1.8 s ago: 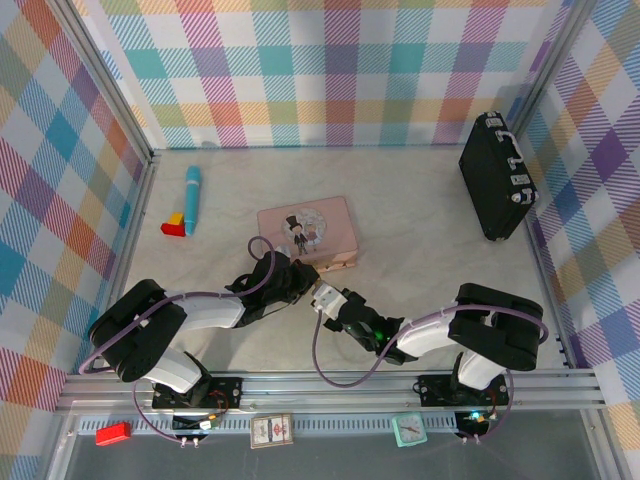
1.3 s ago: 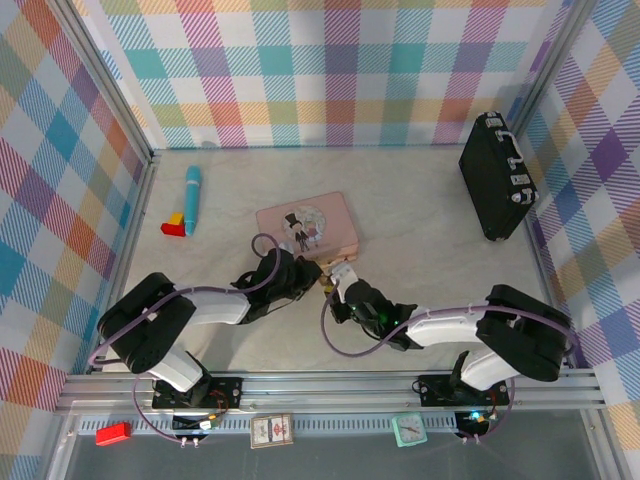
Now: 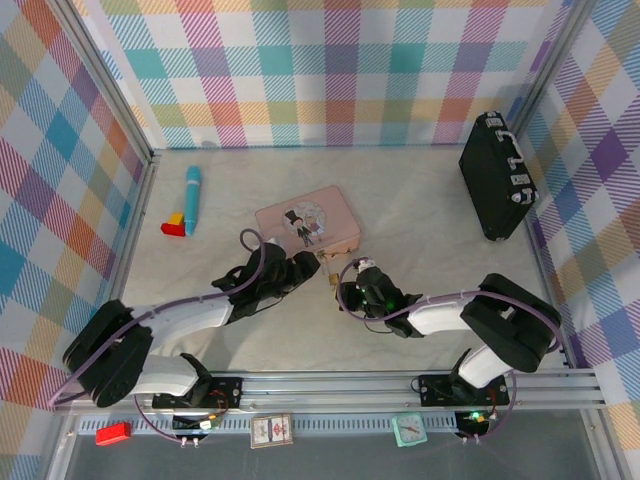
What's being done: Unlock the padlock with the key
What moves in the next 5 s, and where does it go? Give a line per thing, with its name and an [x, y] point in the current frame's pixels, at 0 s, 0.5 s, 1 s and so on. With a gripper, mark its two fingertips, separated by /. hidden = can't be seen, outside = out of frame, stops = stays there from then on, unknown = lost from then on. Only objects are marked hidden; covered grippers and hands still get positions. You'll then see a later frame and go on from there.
brass padlock: [330, 273] [330, 274] [329, 275] [329, 275] [329, 275] [329, 275] [329, 275] [326, 274] [322, 273] [321, 272] [317, 269]
small metal key: [336, 287] [335, 287] [334, 288] [334, 288] [334, 288] [334, 288] [334, 288] [329, 288] [320, 287] [315, 285] [307, 279]
robot's left gripper: [298, 275]/[315, 262] [265, 260]/[295, 254] [256, 255]/[287, 249] [258, 258]/[290, 253] stops
robot's right gripper: [338, 289]/[338, 289] [337, 289]/[340, 289] [340, 288]/[350, 288] [329, 269]/[340, 269] [329, 268]/[336, 268] [326, 264]/[331, 264] [324, 264]/[329, 264] [323, 264]/[325, 265] [322, 261]/[323, 261] stops

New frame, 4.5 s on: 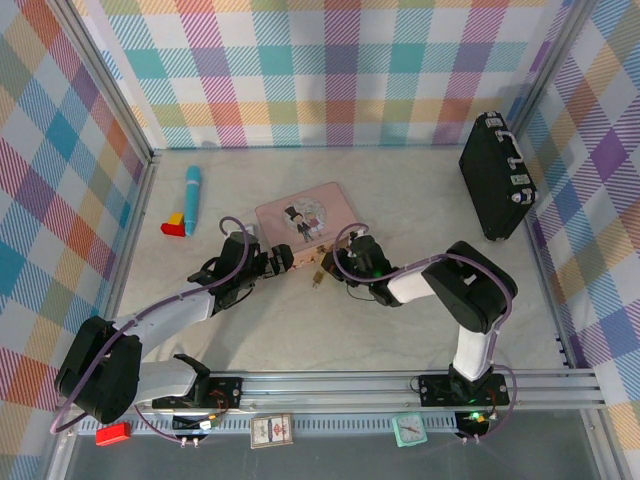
brass padlock: [321, 272] [317, 269] [318, 263] [321, 260] [323, 259] [329, 260] [334, 261] [352, 260] [386, 267] [411, 275] [416, 281]
small metal key: [315, 285] [307, 279] [306, 272] [309, 268] [311, 266] [317, 267] [321, 269] [340, 268] [378, 272] [405, 279] [410, 288]
robot's right gripper: [323, 260]/[324, 260] [323, 257]/[324, 258] [326, 254]/[326, 254] [330, 252]/[330, 252] [333, 251]/[333, 252] [338, 251]/[338, 252] [344, 255]/[344, 255] [358, 251]/[358, 251] [390, 257]/[390, 257] [428, 281]/[428, 281] [437, 290]/[438, 290]

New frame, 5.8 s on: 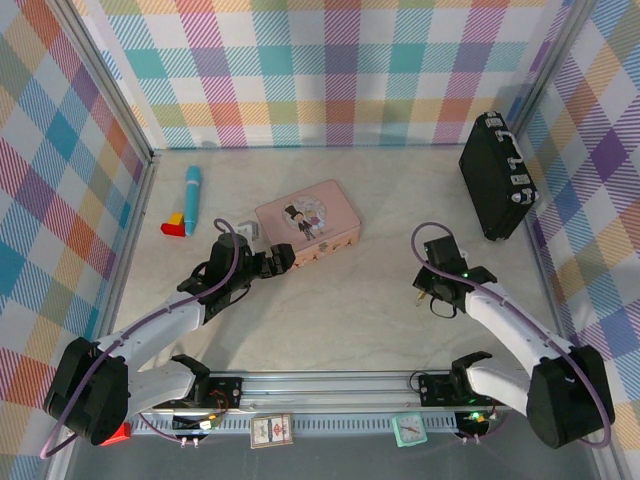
robot's left gripper: [260, 255]/[289, 249] [260, 255]/[289, 249] [260, 255]/[289, 249] [258, 253]/[287, 248] [234, 245]/[267, 241] [182, 262]/[218, 247] [181, 246]/[219, 234] [197, 245]/[232, 241] [194, 236]/[228, 230] stops
robot's right gripper: [430, 280]/[430, 281] [422, 280]/[422, 280] [413, 280]/[416, 281] [409, 273]/[418, 276] [412, 258]/[433, 265] [420, 249]/[454, 258] [426, 247]/[461, 256] [428, 251]/[464, 258] [426, 235]/[465, 239] [428, 236]/[465, 237] [422, 235]/[455, 235]

